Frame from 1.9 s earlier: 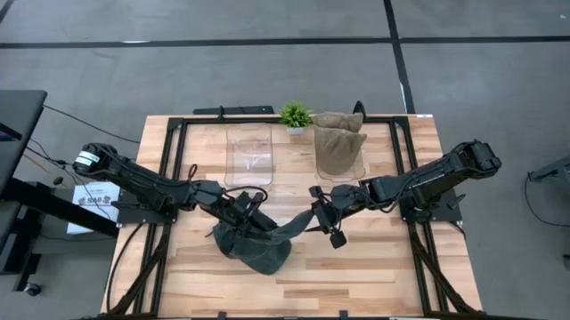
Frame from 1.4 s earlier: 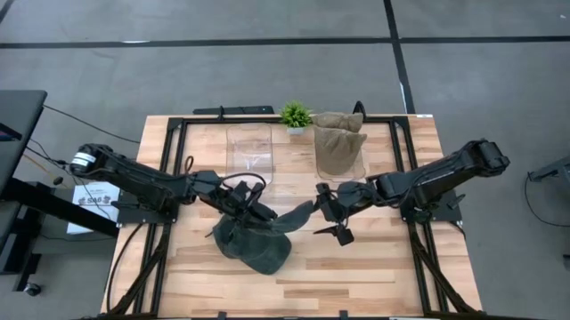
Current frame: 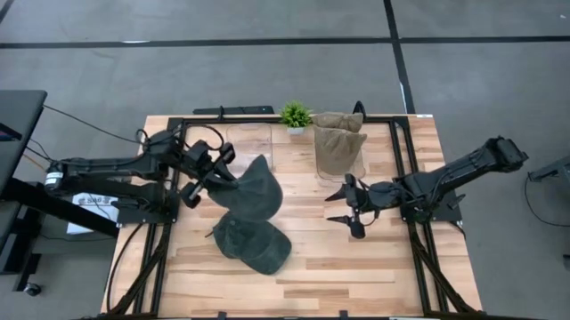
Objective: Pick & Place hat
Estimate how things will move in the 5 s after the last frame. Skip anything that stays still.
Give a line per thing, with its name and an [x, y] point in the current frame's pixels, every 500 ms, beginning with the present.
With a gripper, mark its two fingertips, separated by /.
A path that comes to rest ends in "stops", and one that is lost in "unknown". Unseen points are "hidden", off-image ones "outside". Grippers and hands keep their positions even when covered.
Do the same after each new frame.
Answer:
dark green baseball cap: [250, 190] [245, 177] [244, 166] [243, 155] [238, 138] [242, 136] [247, 136] [251, 136] [250, 138] stops
robot's left gripper: [240, 185]/[238, 187] [232, 170]/[231, 172] [228, 147]/[227, 149] [237, 135]/[236, 137] [240, 125]/[240, 126] [245, 125]/[245, 127] [250, 127]/[250, 129] [253, 124]/[253, 126] [253, 122]/[252, 124] [250, 127]/[250, 128] [253, 127]/[252, 129]
robot's right gripper: [327, 219]/[325, 201] [326, 218]/[327, 201] [318, 223]/[320, 207] [309, 230]/[311, 214] stops

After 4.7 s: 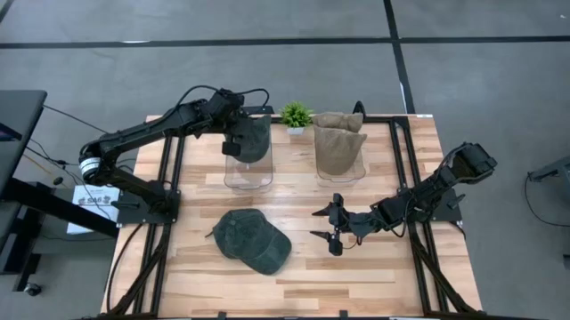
robot's left gripper: [250, 126]/[250, 128] [255, 128]/[254, 130] [251, 127]/[250, 128] [250, 127]/[249, 129] [251, 126]/[250, 129] [247, 115]/[245, 124] [247, 108]/[245, 119] [242, 102]/[245, 113] [236, 144]/[240, 156] [218, 171]/[221, 179] [221, 160]/[222, 162]

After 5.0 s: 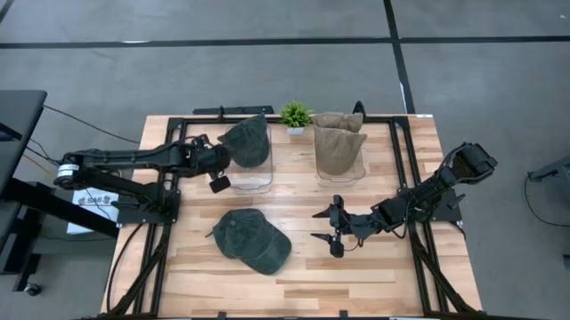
robot's left gripper: [221, 160]/[222, 162] [221, 158]/[221, 158] [224, 152]/[224, 152] [228, 142]/[228, 142] [230, 135]/[230, 136] [226, 132]/[227, 132] [223, 146]/[223, 146] [238, 193]/[238, 193] [242, 229]/[242, 230] [242, 222]/[242, 223] [248, 221]/[248, 221]
robot's right gripper: [311, 234]/[313, 217] [311, 234]/[313, 218] [311, 234]/[313, 218] [311, 234]/[313, 218] [311, 234]/[313, 218] [311, 234]/[313, 218] [311, 234]/[313, 218] [312, 234]/[312, 217] [306, 230]/[308, 215] [297, 243]/[295, 227] [299, 247]/[297, 231]

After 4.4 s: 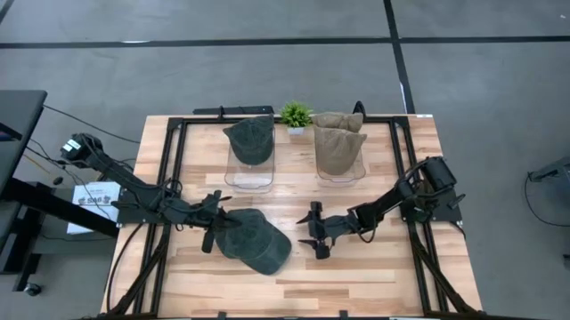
dark green baseball cap: [252, 241] [252, 241] [252, 241] [252, 241] [252, 241] [252, 240] [253, 253] [254, 265] stops
robot's left gripper: [242, 224]/[242, 224] [246, 219]/[246, 219] [253, 233]/[253, 233] [255, 244]/[255, 244] stops
robot's right gripper: [299, 240]/[297, 224] [298, 245]/[296, 229] [304, 256]/[302, 239] [297, 259]/[296, 242] [288, 251]/[289, 235] [286, 249]/[288, 235] [287, 247]/[287, 246] stops

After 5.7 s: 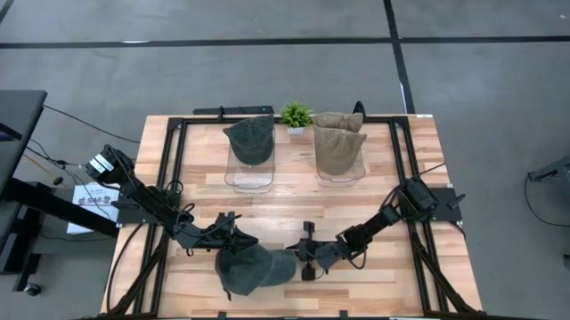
dark green baseball cap: [254, 268] [260, 245] [274, 228] [291, 202] [287, 183] [287, 181] [287, 181] [287, 181] [287, 182] [287, 185] [288, 188]
robot's left gripper: [258, 242]/[258, 242] [257, 245]/[257, 245] [255, 262]/[255, 263] [256, 261]/[256, 262] [268, 249]/[268, 249] [286, 238]/[286, 238] [292, 230]/[292, 230] [295, 223]/[295, 225] [294, 215]/[295, 226] [293, 202]/[296, 211] [295, 215]/[295, 215]
robot's right gripper: [286, 250]/[286, 250] [291, 238]/[291, 238] [310, 225]/[310, 225] [329, 203]/[329, 203] [325, 187]/[325, 187] [325, 186]/[325, 186] [325, 186]/[325, 186] [325, 186]/[325, 186] [325, 186]/[325, 186] [325, 186]/[325, 186] [318, 192]/[319, 190]

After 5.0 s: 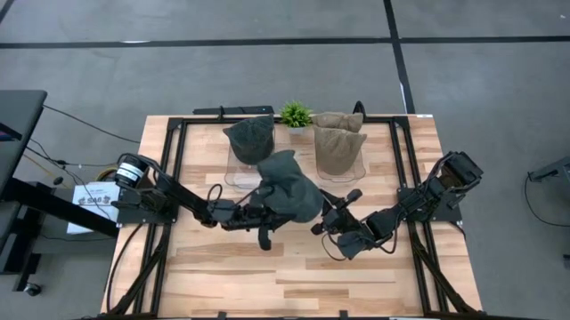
dark green baseball cap: [288, 188] [283, 209] [265, 239] [261, 236] [258, 234] [256, 232] [256, 233] [256, 234] [264, 243] [270, 250] [272, 254]
robot's left gripper: [295, 215]/[295, 215] [281, 238]/[281, 239] [258, 268]/[258, 268] [251, 258]/[251, 259] stops
robot's right gripper: [318, 192]/[319, 190] [317, 194]/[321, 189] [323, 191]/[329, 186] [312, 205]/[314, 202] [290, 240]/[287, 231] [271, 242]/[264, 227] [260, 229]/[255, 214] [260, 226]/[257, 218] [271, 230]/[271, 230] [297, 281]/[297, 281] [292, 277]/[288, 272]

